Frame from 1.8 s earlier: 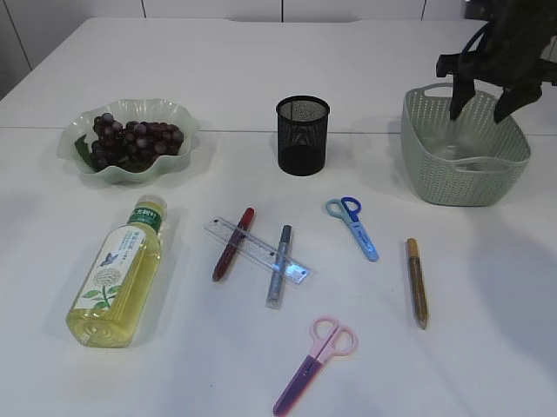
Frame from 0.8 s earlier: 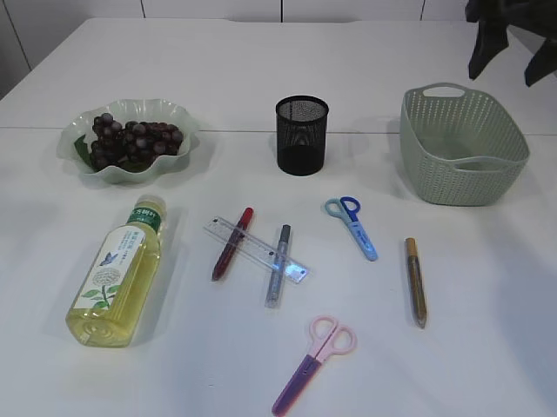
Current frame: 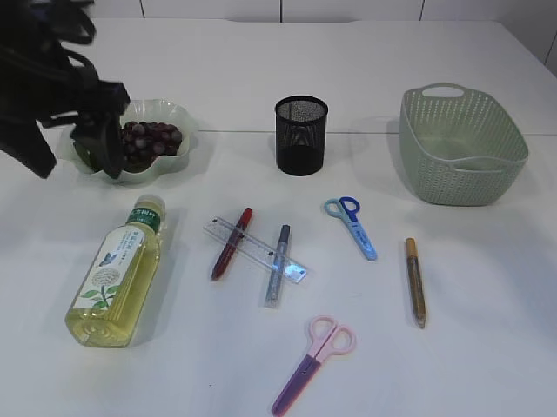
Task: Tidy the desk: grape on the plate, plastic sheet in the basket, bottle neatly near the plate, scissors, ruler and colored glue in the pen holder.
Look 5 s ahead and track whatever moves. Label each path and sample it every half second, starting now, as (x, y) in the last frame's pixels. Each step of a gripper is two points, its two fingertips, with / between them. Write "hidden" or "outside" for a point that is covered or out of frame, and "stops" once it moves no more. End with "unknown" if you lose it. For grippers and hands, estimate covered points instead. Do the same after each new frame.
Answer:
bottle of yellow tea: (119, 274) (119, 274) (119, 274) (119, 274) (120, 275) (120, 274) (118, 273) (108, 273) (94, 271) (56, 239) (27, 160)
robot's left gripper: (55, 171)/(116, 171) (89, 224)/(144, 223) (97, 233)/(150, 231) (106, 248)/(157, 244) (108, 257)/(158, 254) (109, 267)/(158, 264) (113, 264)/(149, 263) (100, 263)/(135, 264) (84, 263)/(122, 265) (46, 231)/(87, 231) (4, 151)/(45, 153)

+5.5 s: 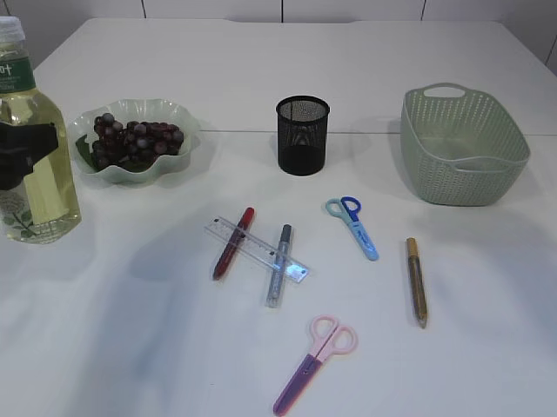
bottle of yellow tea: (29, 139) (52, 145) (67, 165) (77, 175) (87, 169) (87, 169) (86, 170) stops
robot's left gripper: (11, 133)/(47, 134) (48, 147)/(81, 149) (52, 159)/(84, 161) (73, 165)/(103, 166) (78, 163)/(108, 165) (76, 163)/(110, 165) (72, 165)/(111, 167) (68, 169)/(111, 172) (56, 139)/(101, 142) (28, 87)/(76, 88) outside/(33, 64)

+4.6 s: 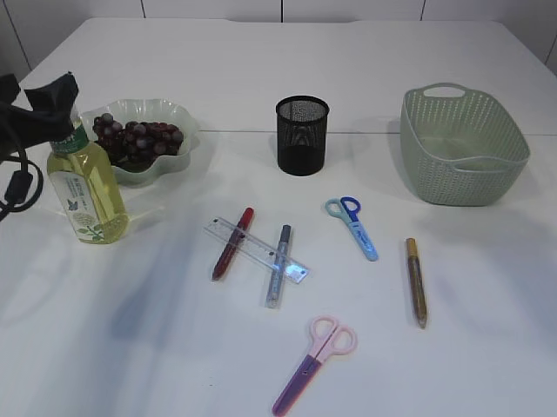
robot's left gripper: (23, 80)/(72, 81) outside/(21, 58) outside outside outside stops
robot's right gripper: outside outside outside (551, 41)/outside (413, 124)/(471, 129) (371, 179)/(423, 178) (342, 151)/(387, 146) (340, 191)/(380, 183) (334, 209)/(372, 201) (331, 215)/(368, 207) (336, 223)/(373, 213)

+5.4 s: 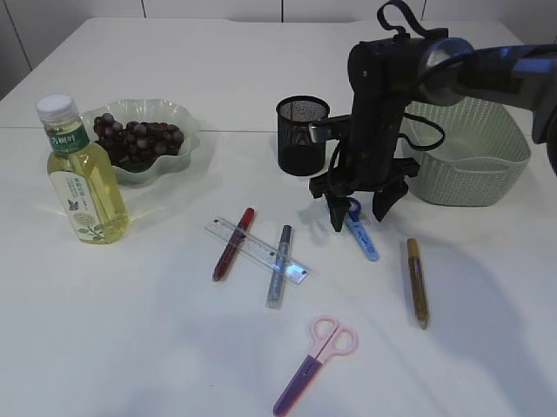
robot's right gripper: (336, 226)/(373, 217) (333, 233)/(369, 225) (340, 230)/(377, 223) (338, 232)/(375, 225) (337, 231)/(372, 224) (344, 230)/(366, 226) (348, 229)/(361, 227) (346, 230)/(358, 228) (351, 233)/(363, 231) (347, 229)/(360, 227) (359, 222)/(371, 219)

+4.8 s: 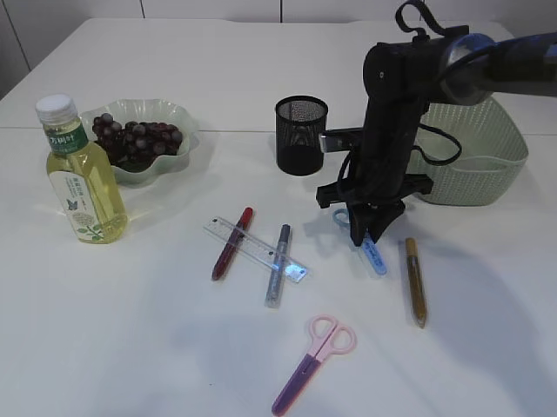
small blue scissors: (361, 238) (356, 188) (350, 138) (334, 46) (314, 33) (305, 66) (304, 70) (302, 72) (301, 75) (301, 125) (305, 133)
robot's right gripper: (357, 238)/(369, 236) (355, 198)/(368, 196) (343, 140)/(356, 137) (327, 53)/(340, 51) (307, 39)/(320, 38) (299, 71)/(311, 69) (298, 67)/(309, 65) (296, 75)/(307, 73) (296, 76)/(308, 74) (291, 79)/(312, 75) (297, 53)/(321, 49)

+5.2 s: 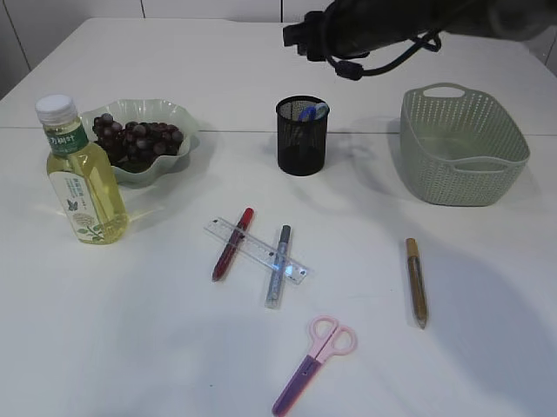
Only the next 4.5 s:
robot's right gripper: (301, 48)/(327, 46) (323, 78)/(352, 79) (330, 113)/(362, 120) (323, 173)/(361, 180) (320, 252)/(369, 263) (339, 245)/(388, 262) (330, 305)/(374, 320) (336, 302)/(379, 314) (308, 299)/(349, 317) (292, 333)/(342, 355)

